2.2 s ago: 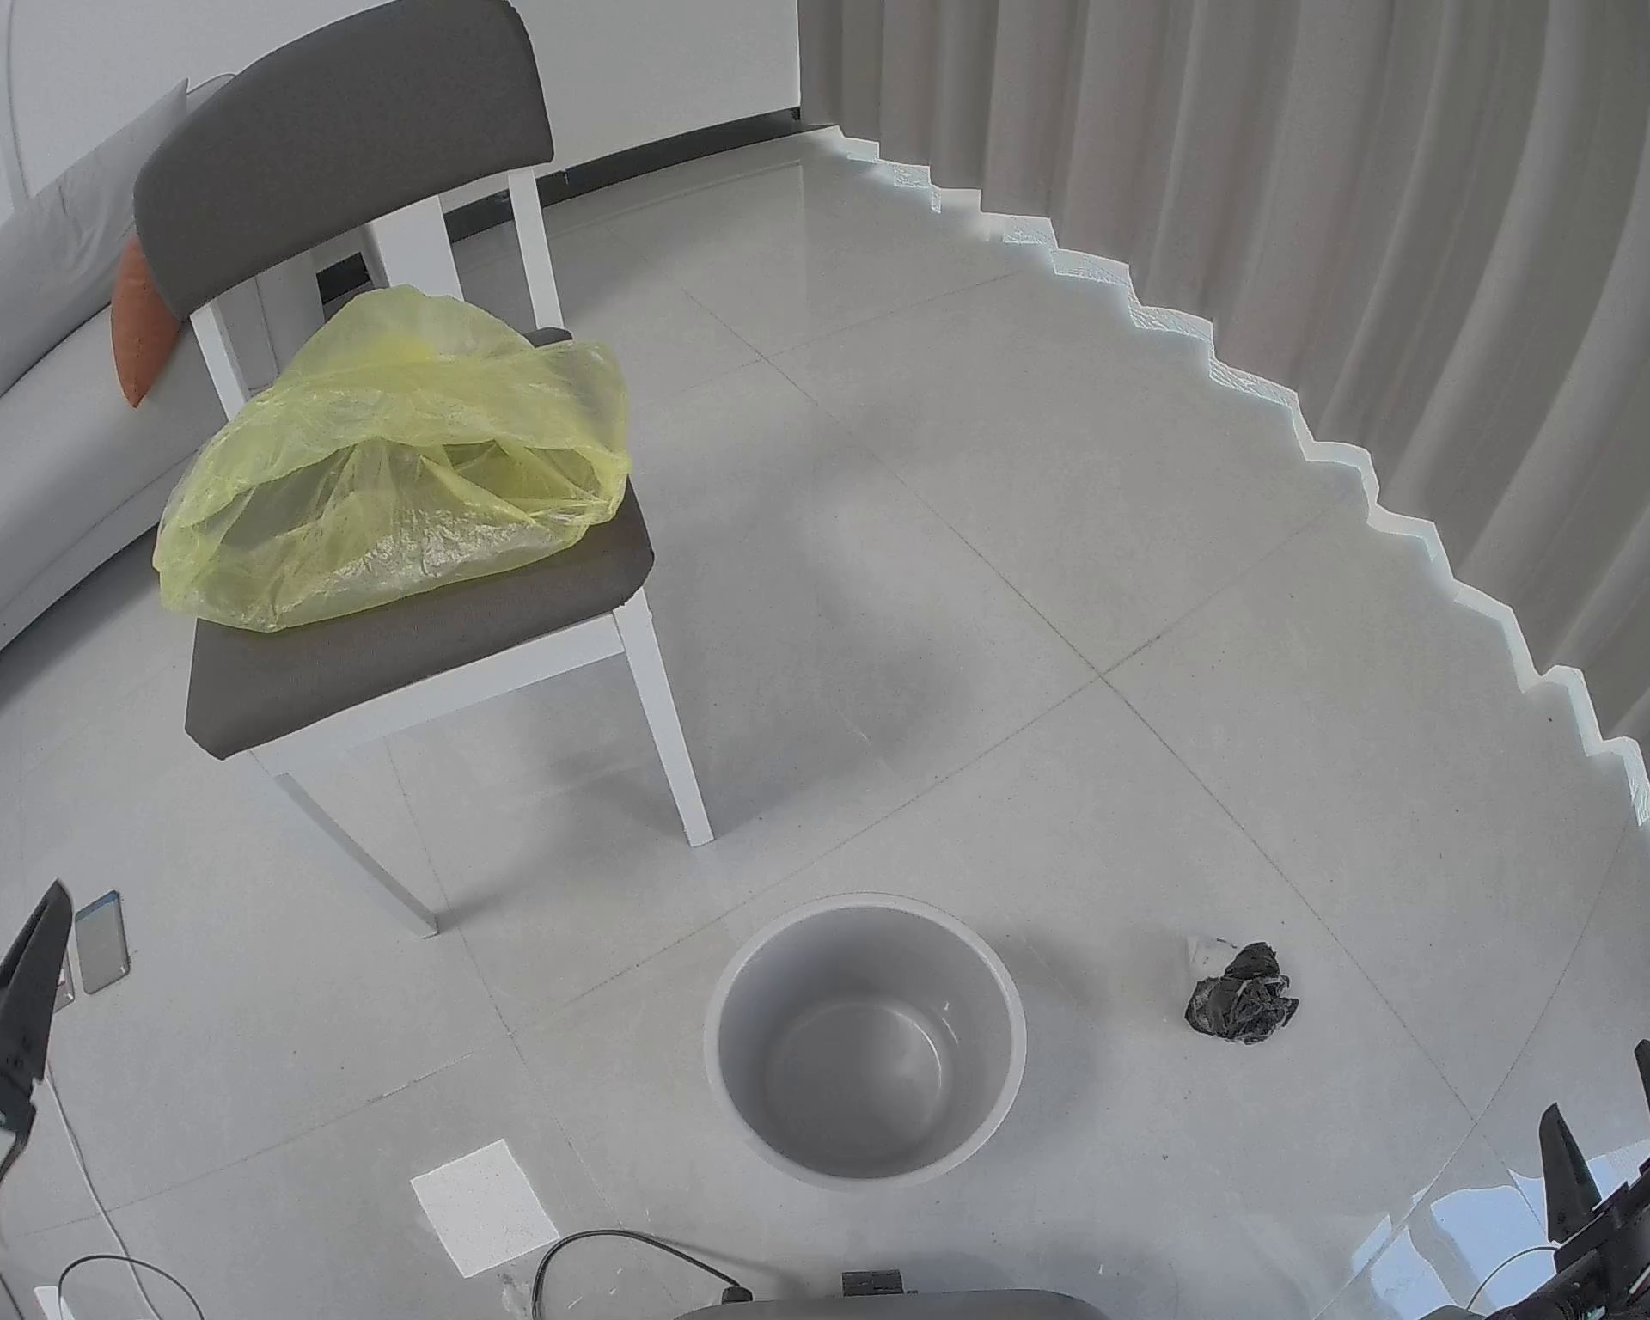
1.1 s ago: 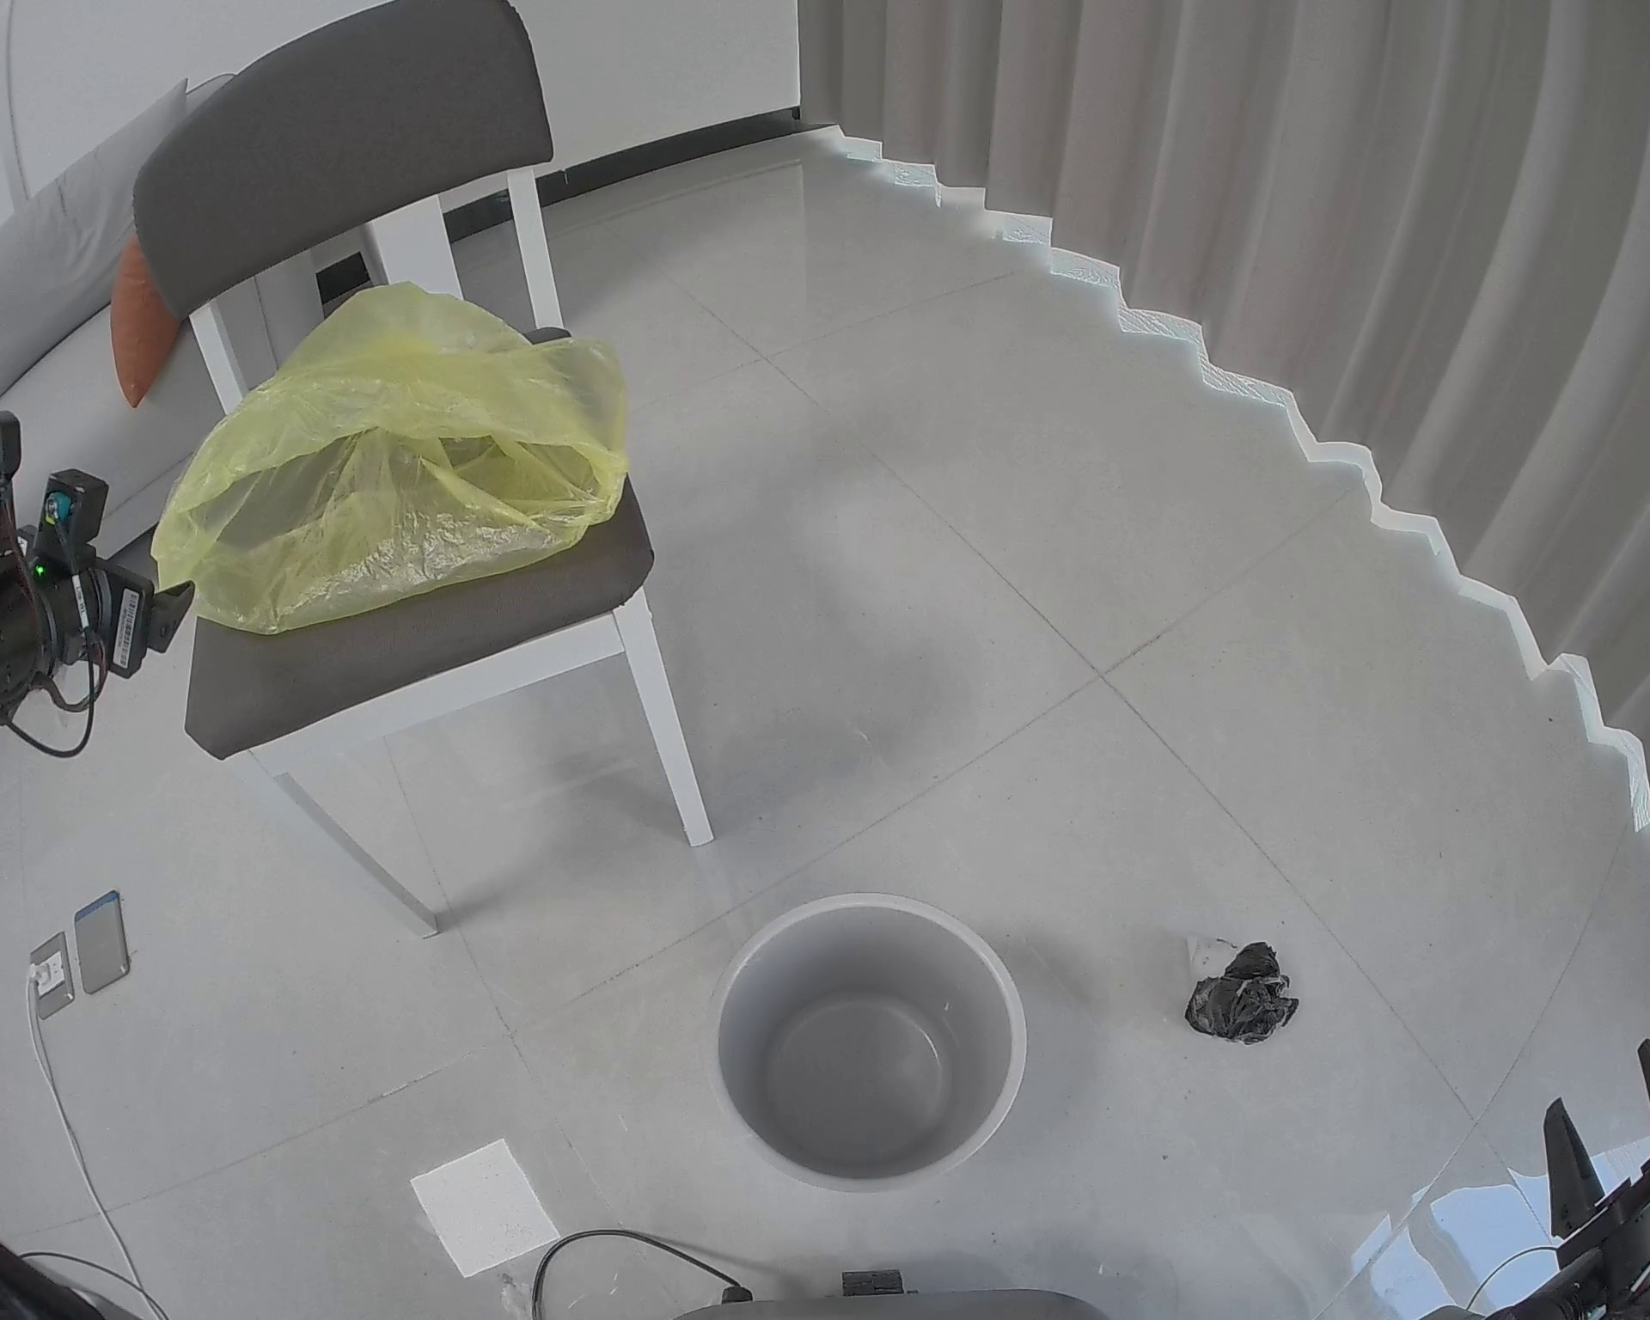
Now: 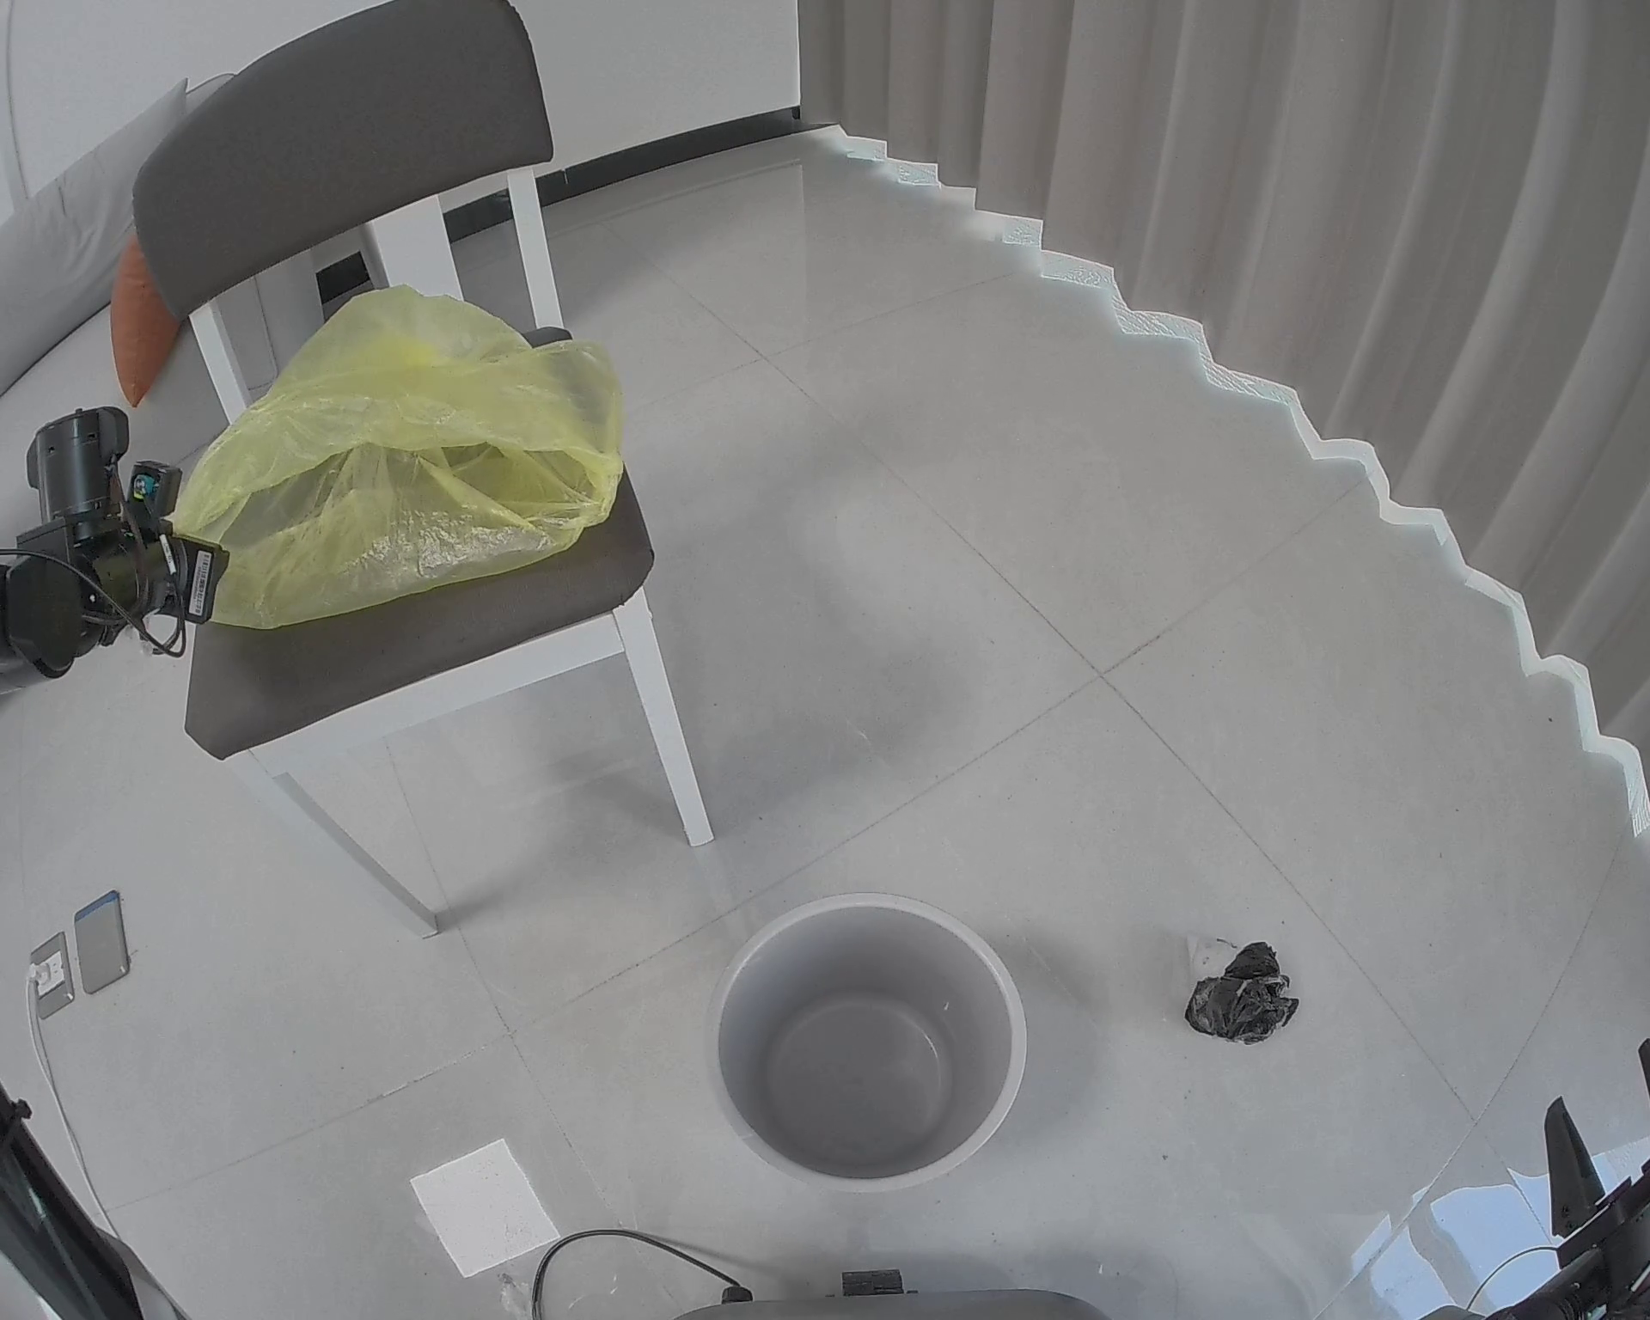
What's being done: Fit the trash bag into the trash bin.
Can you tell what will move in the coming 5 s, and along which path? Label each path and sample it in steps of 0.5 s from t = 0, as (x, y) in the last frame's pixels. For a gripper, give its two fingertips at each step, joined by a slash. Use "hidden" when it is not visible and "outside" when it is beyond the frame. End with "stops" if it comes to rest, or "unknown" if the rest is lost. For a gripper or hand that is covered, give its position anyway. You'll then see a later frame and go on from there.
yellow trash bag: (402, 467) (441, 464) (480, 461) (542, 459) (701, 459) (864, 418) (936, 476) (969, 452) (955, 446) (945, 457) (900, 459)
robot's left gripper: (166, 550)/(222, 567) (203, 528)/(208, 529) (377, 289)/(383, 290) (402, 117)/(409, 120) (492, 156)/(498, 164) (661, 70)/(671, 77) (837, 53)/(852, 61) outside/(903, 3) outside outside (659, 94)/(673, 97)
robot's right gripper: (1563, 1098)/(1645, 1045) outside outside (1611, 736)/outside (1538, 652)/(1610, 608) (1425, 694)/(1499, 618) (1427, 600)/(1496, 547) (1362, 699)/(1442, 628) (1309, 679)/(1397, 613) (1339, 656)/(1343, 653) (1333, 625)/(1338, 622)

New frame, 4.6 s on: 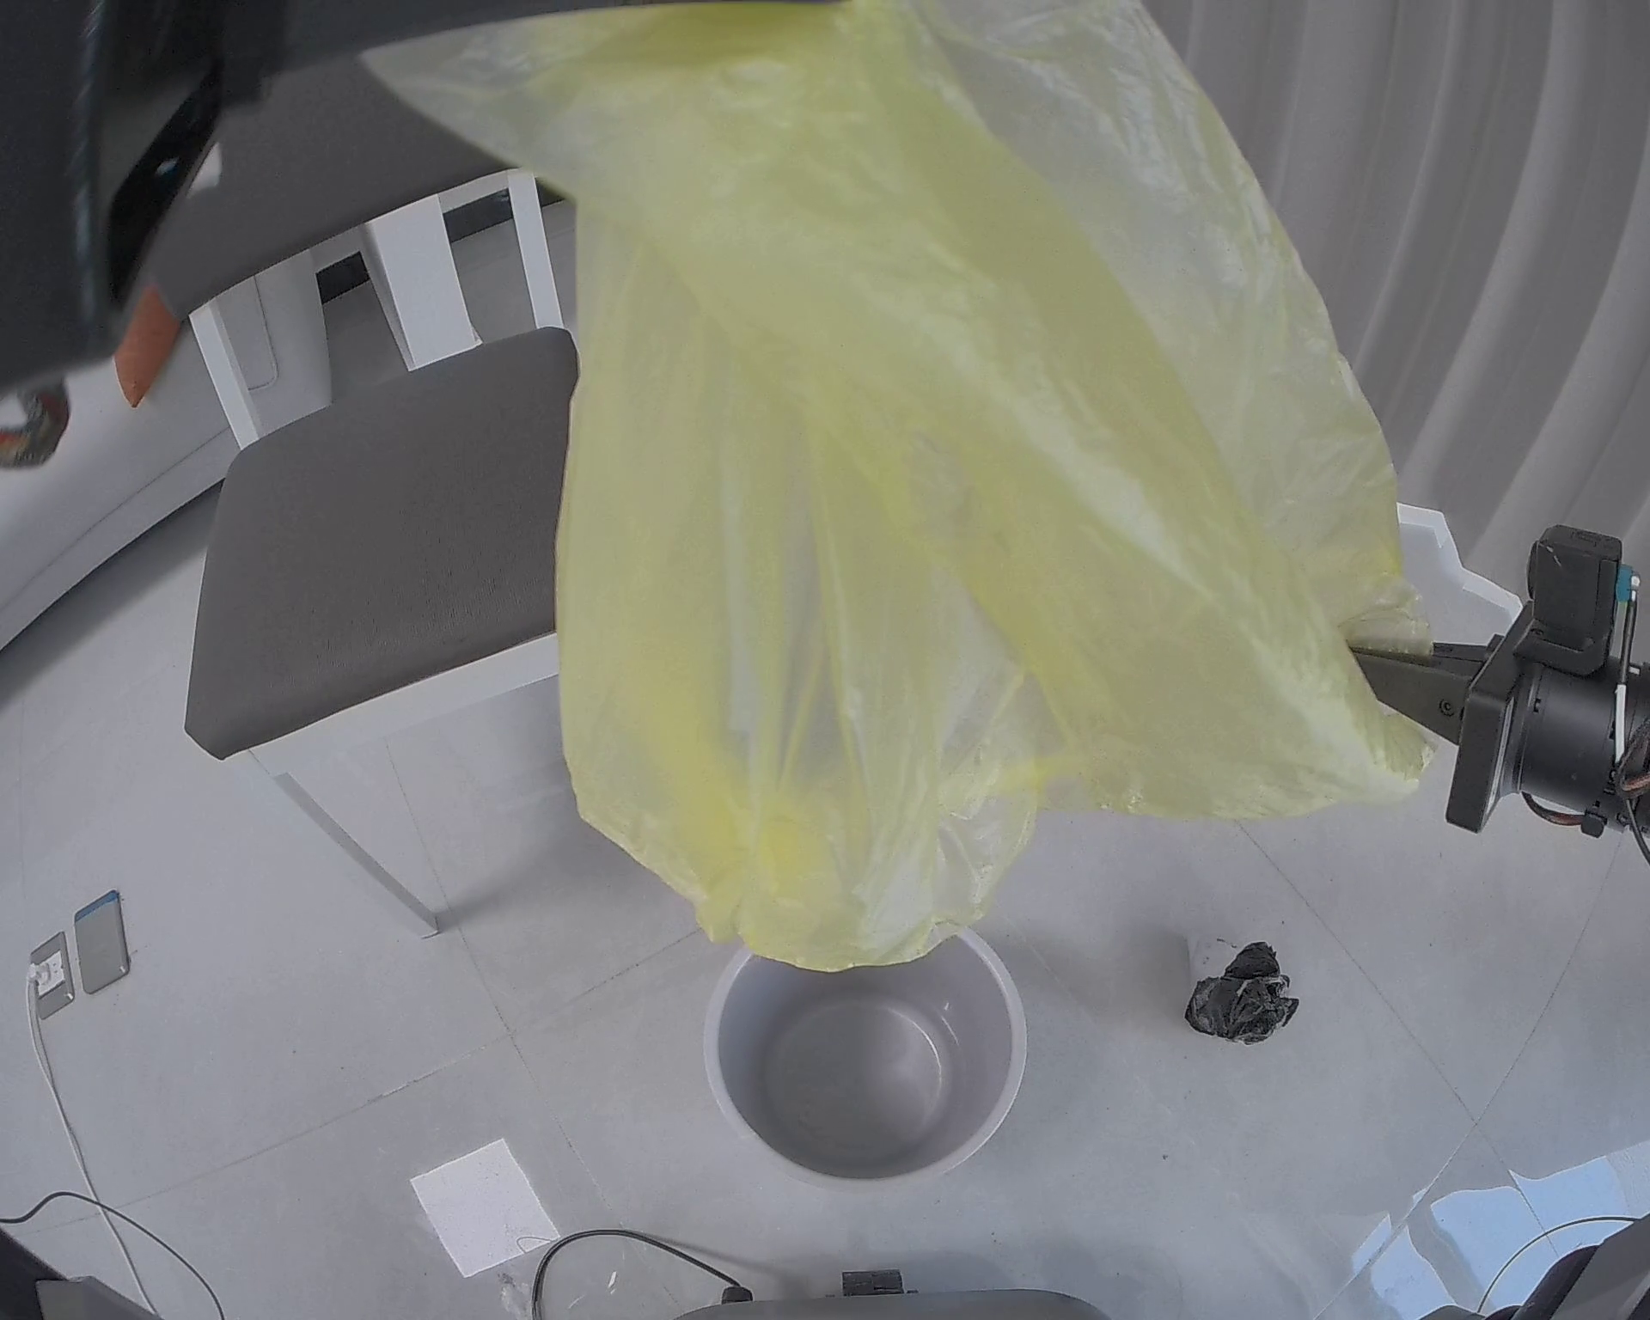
yellow trash bag: (944, 459) (890, 459) (868, 645) (852, 816) (859, 913) (864, 967) (869, 1020) (866, 1045) (858, 1052) (851, 1059) (850, 1067)
robot's left gripper: outside (580, 133)/(592, 134) (499, 499)/(509, 500) (636, 765)/(646, 767) (682, 897)/(691, 899) (718, 949)/(727, 950) (726, 1046)/(733, 1048) (734, 1117)/(742, 1119) (707, 1170)/(714, 1172) (696, 1065)/(703, 1067) (681, 1076)/(688, 1078)
robot's right gripper: (1338, 654)/(1342, 651) (1331, 605)/(1336, 603) (1273, 664)/(1278, 662) (1202, 839)/(1208, 835) (1161, 913)/(1166, 910) (1118, 955)/(1123, 952) (1118, 1009)/(1122, 1005) (1105, 1055)/(1109, 1052) (1090, 1118)/(1094, 1115) (1066, 1060)/(1070, 1057) (1048, 1095)/(1127, 1026)

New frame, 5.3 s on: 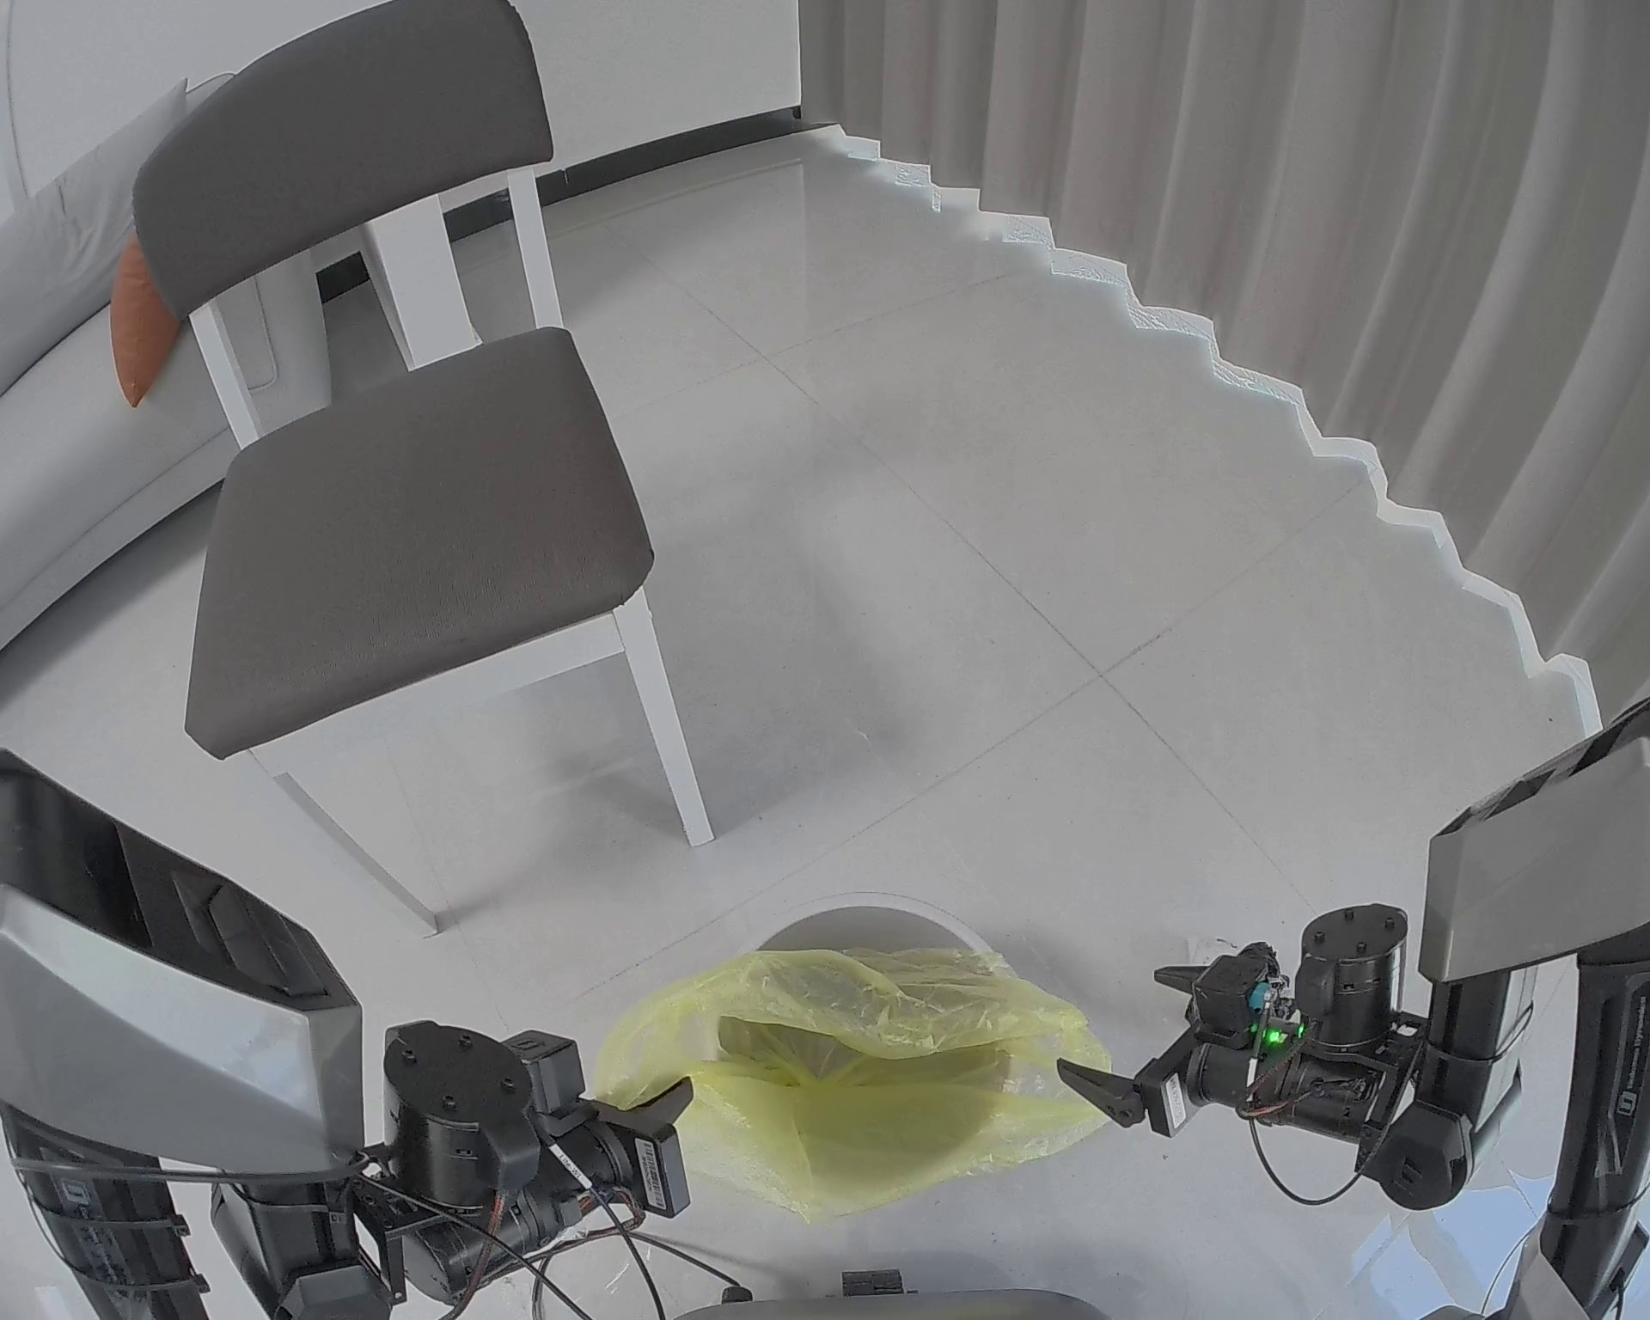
yellow trash bag: (848, 1075) (846, 1078) (835, 1078) (839, 1063) (842, 1043) (843, 1024) stops
robot's left gripper: (683, 1091)/(689, 1093) (634, 1094)/(714, 1115) (605, 1085)/(739, 1120) (597, 1082)/(732, 1117) (596, 1079)/(731, 1112) (601, 1079)/(737, 1113) (600, 1076)/(737, 1109) (590, 1067)/(725, 1096) (564, 1042)/(690, 1056) (580, 1028)/(700, 1037) (622, 1046)/(630, 1047)
robot's right gripper: (1065, 1064)/(1159, 981) (938, 1035)/(1032, 938) (819, 988)/(908, 886) (841, 977)/(855, 960) (865, 895)/(869, 890) (891, 835)/(896, 830) (861, 860)/(865, 856) (893, 868)/(898, 862) (883, 886)/(966, 795) (963, 933)/(1048, 835) (1023, 949)/(1111, 851)

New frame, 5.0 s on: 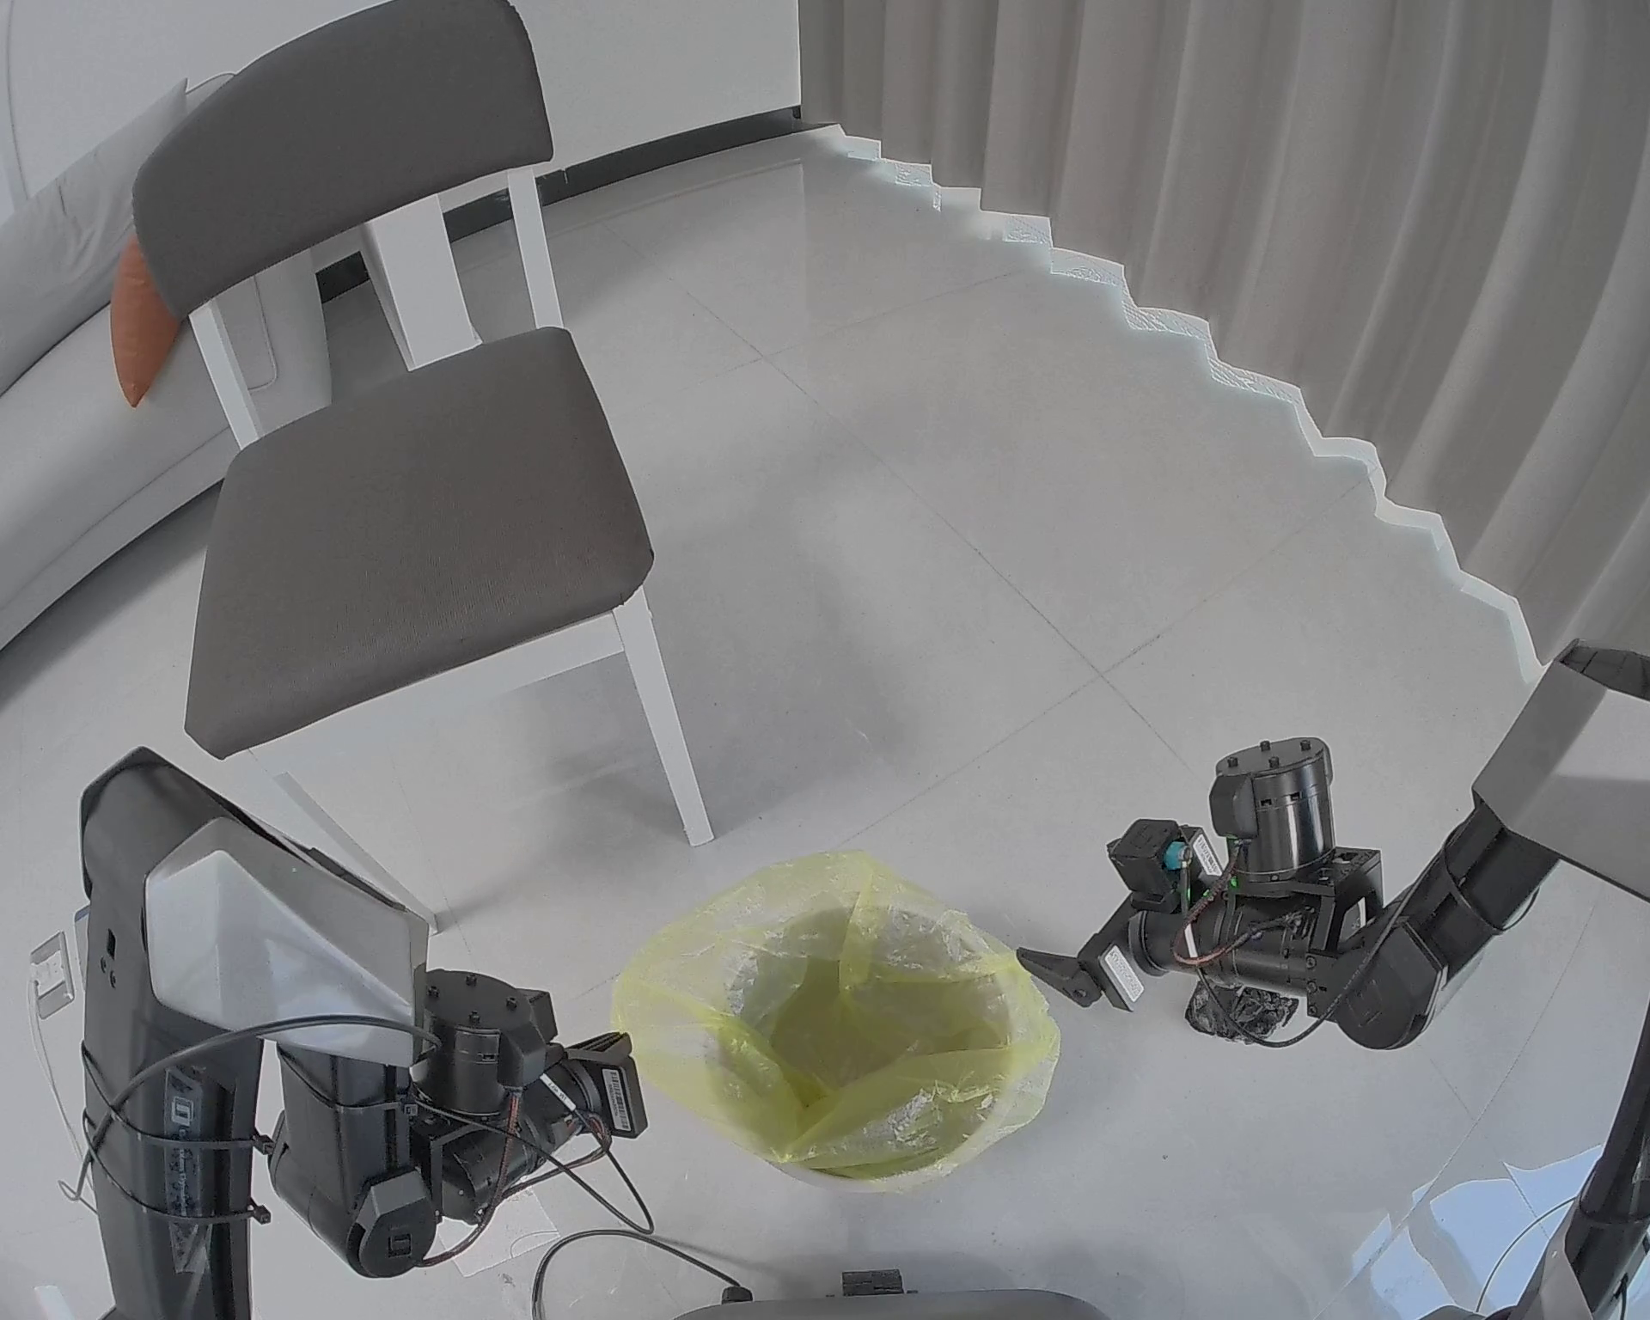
robot's left gripper: (622, 1046)/(630, 1047) (586, 1098)/(592, 1100) (614, 1124)/(621, 1126) (631, 1141)/(638, 1143) (624, 1134)/(630, 1136) (619, 1129)/(625, 1131) (642, 1107)/(648, 1109) (627, 1114)/(634, 1115) (608, 1099)/(614, 1101) (559, 1088)/(654, 1114) (520, 1092)/(639, 1116)
robot's right gripper: (1023, 949)/(1111, 851) (1035, 963)/(1121, 865) (1032, 983)/(1116, 884) (1011, 978)/(1093, 888) (997, 1000)/(1075, 915) (1043, 960)/(1047, 956) (1077, 953)/(1081, 949) (1072, 958)/(1076, 954) (957, 965)/(961, 960) (823, 1022)/(826, 1016) (770, 1114)/(773, 1109)

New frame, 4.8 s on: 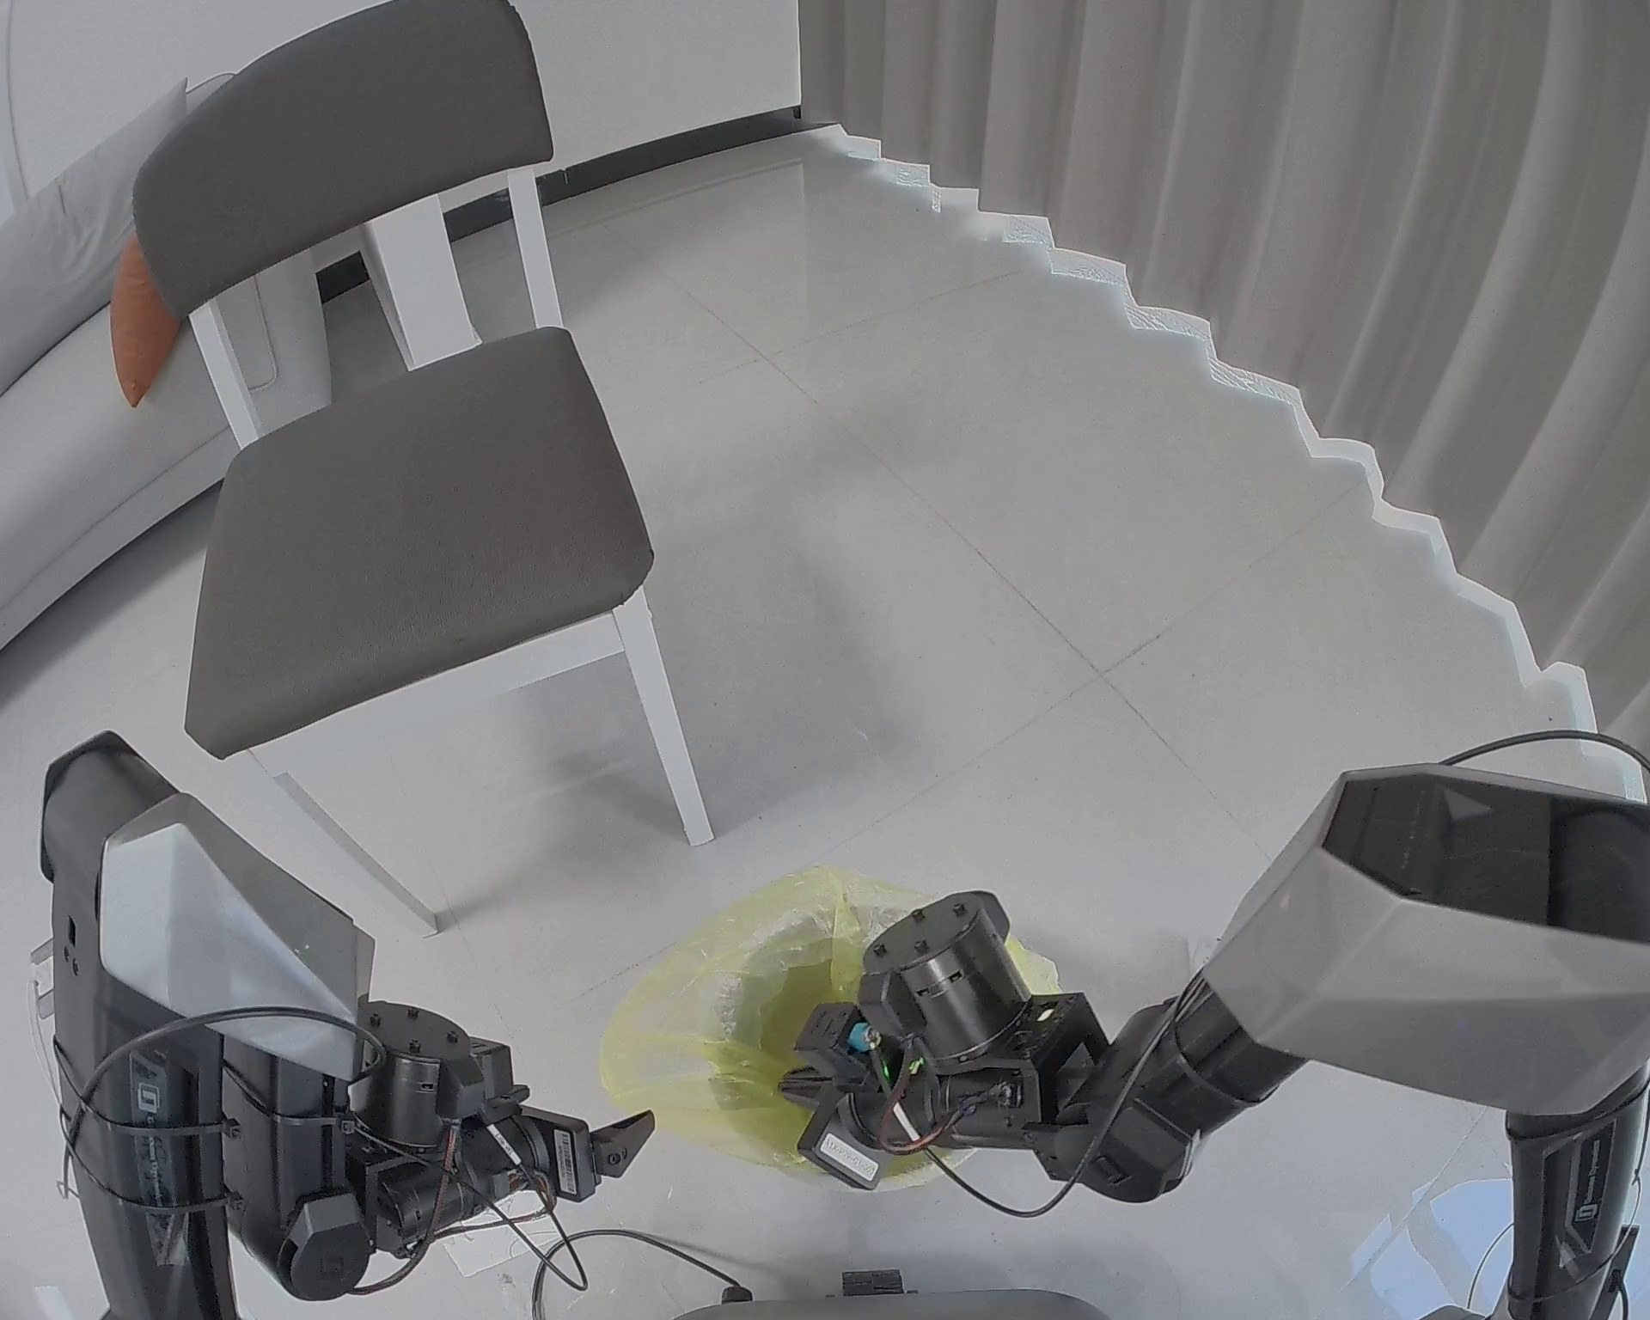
robot's left gripper: (531, 1098)/(650, 1127) (521, 1088)/(641, 1114) (551, 1080)/(673, 1126) (617, 1085)/(717, 1181) (735, 1084)/(822, 1185) (696, 1073)/(778, 1171) (728, 1124)/(733, 1130) (716, 1167)/(720, 1172) (746, 1160)/(749, 1165) (750, 1157)/(764, 1173) (687, 1145)/(767, 1241)
robot's right gripper: (784, 1086)/(787, 1081) (760, 1124)/(763, 1118) (749, 1173)/(813, 1051) (942, 1022)/(1043, 888) (1117, 954)/(1231, 842) (1123, 964)/(1234, 845) (1119, 977)/(1228, 856) (1118, 990)/(1226, 865) (1119, 1023)/(1223, 899) (1093, 1033)/(1192, 918) (1022, 1017)/(1121, 903)

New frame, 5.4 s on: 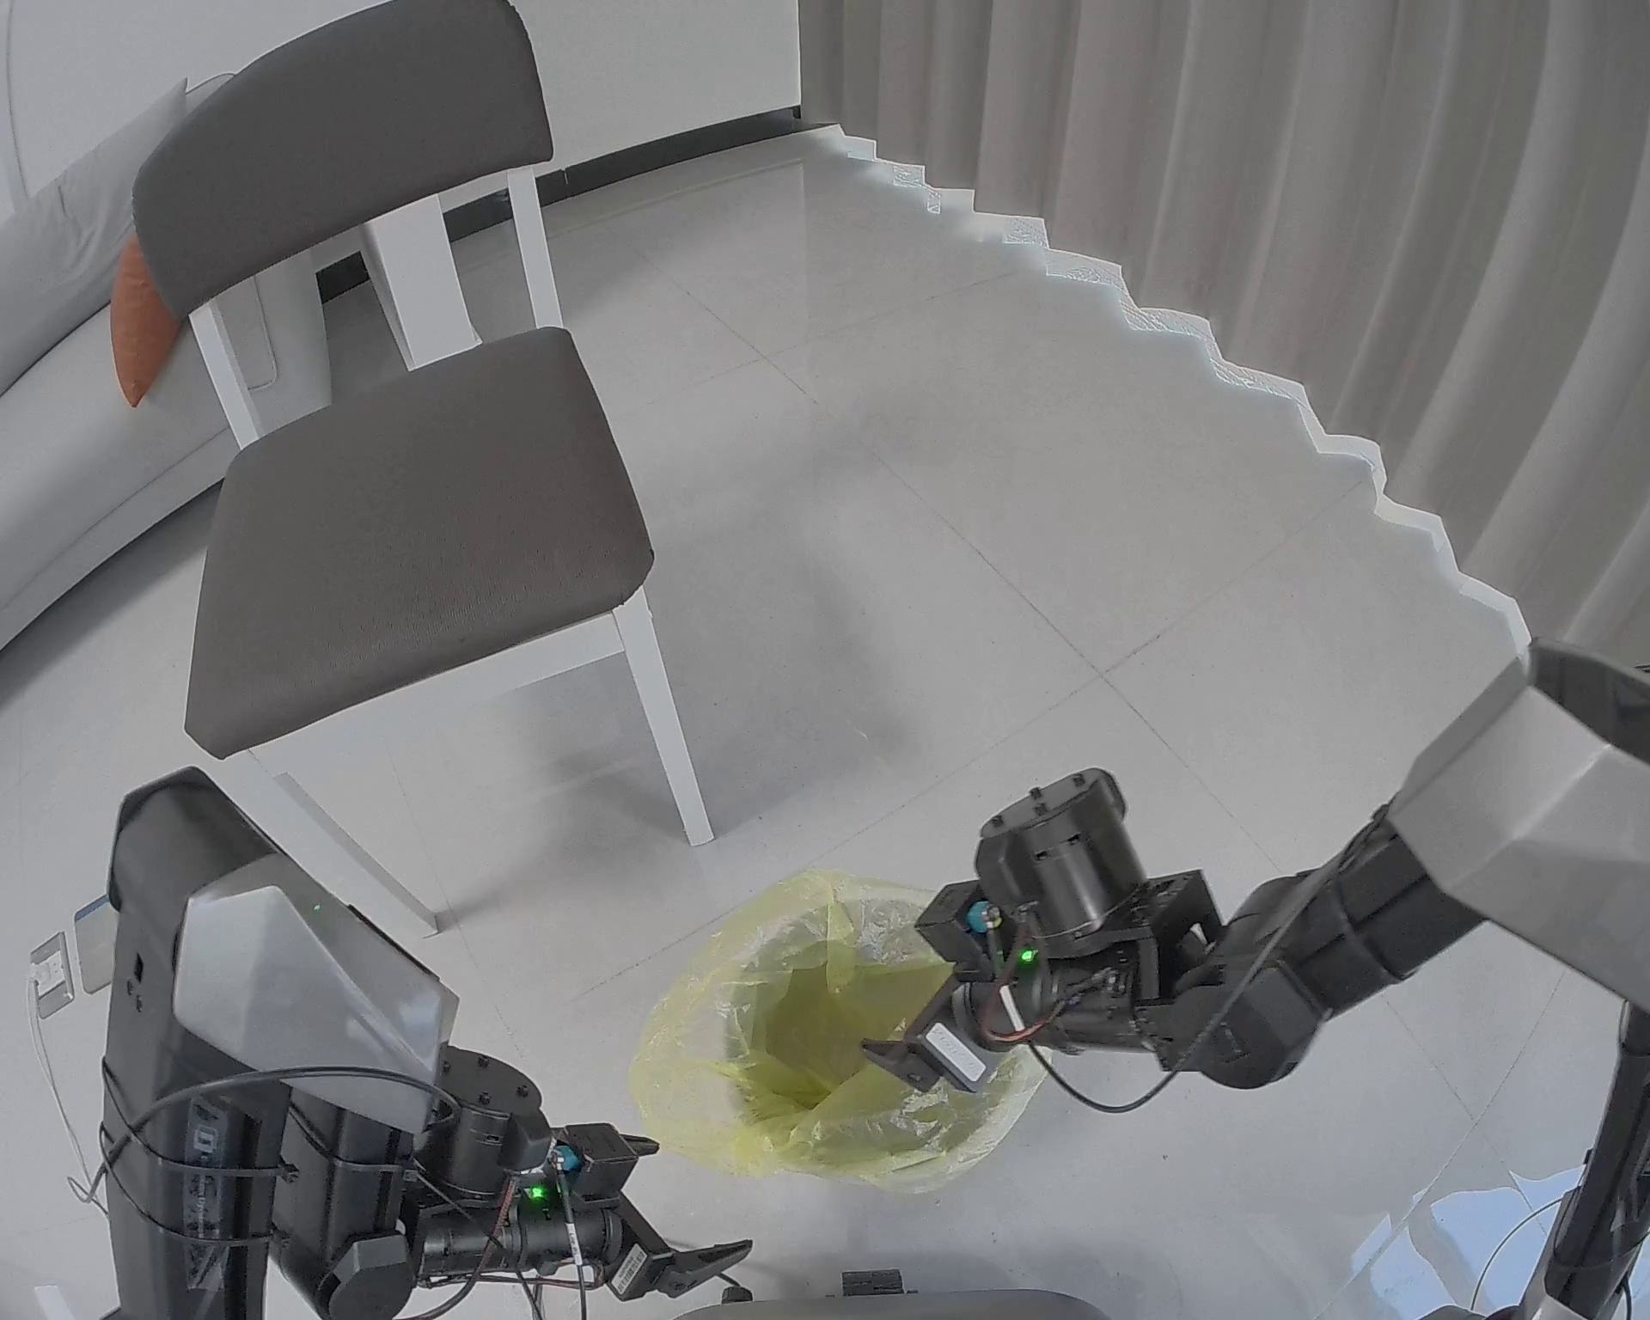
robot's left gripper: (659, 1156)/(744, 1253) (629, 1094)/(727, 1193) (624, 1075)/(726, 1174) (618, 1075)/(720, 1166) (594, 1050)/(693, 1118) (584, 1053)/(682, 1114) (603, 1022)/(699, 1076) (597, 1044)/(694, 1099) (588, 1042)/(688, 1100) (590, 1051)/(689, 1109) (592, 1055)/(690, 1112)
robot's right gripper: (870, 1038)/(962, 929) (801, 1063)/(880, 963) (838, 1127)/(905, 1026) (896, 1194)/(960, 1084) (943, 1215)/(1009, 1103) (957, 1173)/(1036, 1057) (935, 1064)/(1022, 954) (958, 1067)/(1040, 965) (1023, 1062)/(1099, 969) (1032, 1060)/(1108, 967) (1039, 1056)/(1115, 961)

